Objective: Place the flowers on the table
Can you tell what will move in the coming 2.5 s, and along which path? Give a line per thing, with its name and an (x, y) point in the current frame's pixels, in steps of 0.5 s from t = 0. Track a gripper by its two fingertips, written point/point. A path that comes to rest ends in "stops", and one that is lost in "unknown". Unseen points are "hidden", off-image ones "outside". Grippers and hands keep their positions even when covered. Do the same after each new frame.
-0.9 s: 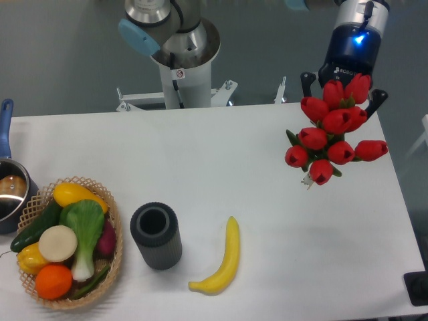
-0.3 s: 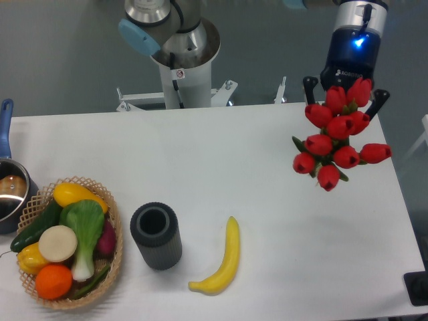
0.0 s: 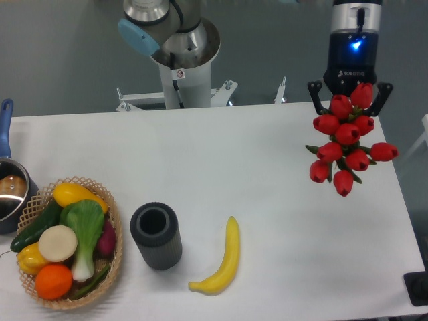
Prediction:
red tulip bouquet: (347, 140) (326, 156) (296, 189) (291, 216) stops
gripper: (357, 138)/(335, 138) (342, 139)/(321, 139) (312, 175)/(294, 172) (310, 193)/(276, 183) (348, 169)/(316, 150) (364, 140)/(337, 115)

